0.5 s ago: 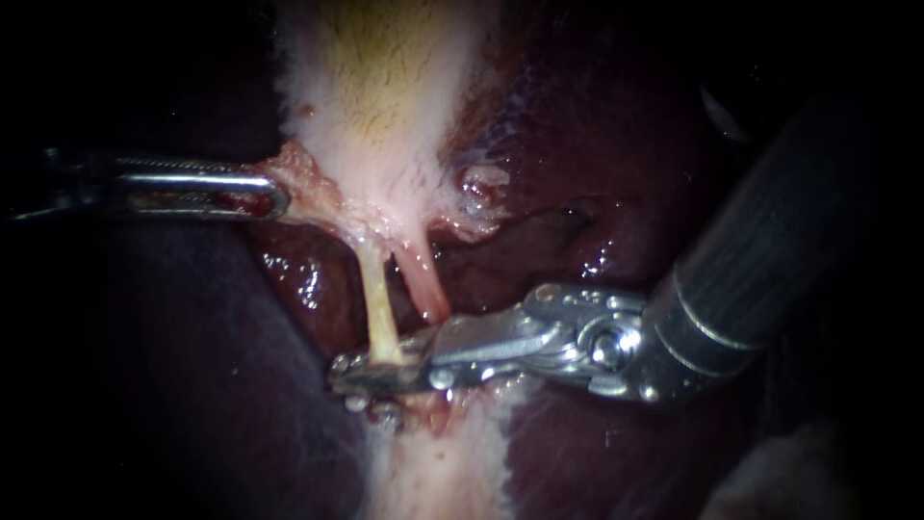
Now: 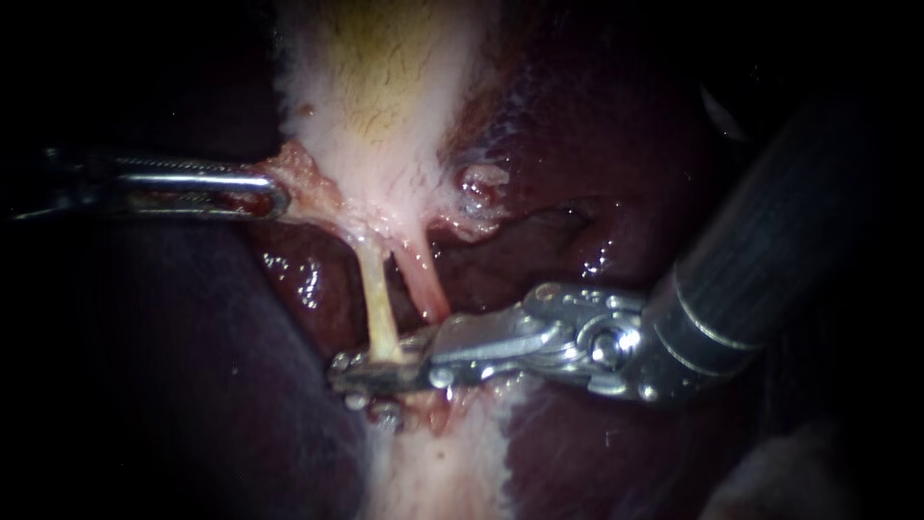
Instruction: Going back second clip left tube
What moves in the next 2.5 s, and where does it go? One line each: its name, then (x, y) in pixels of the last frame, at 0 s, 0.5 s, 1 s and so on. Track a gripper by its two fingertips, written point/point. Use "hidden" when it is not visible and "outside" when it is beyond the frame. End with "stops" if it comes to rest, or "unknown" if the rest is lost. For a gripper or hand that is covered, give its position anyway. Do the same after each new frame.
white surgical clip: (377, 370) (381, 362) (394, 338) stops
right gripper: (335, 364)/(329, 383) (343, 352)/(319, 409) (364, 325)/(338, 385) (407, 295)/(372, 366) (479, 250)/(465, 333) (557, 234)/(557, 324)

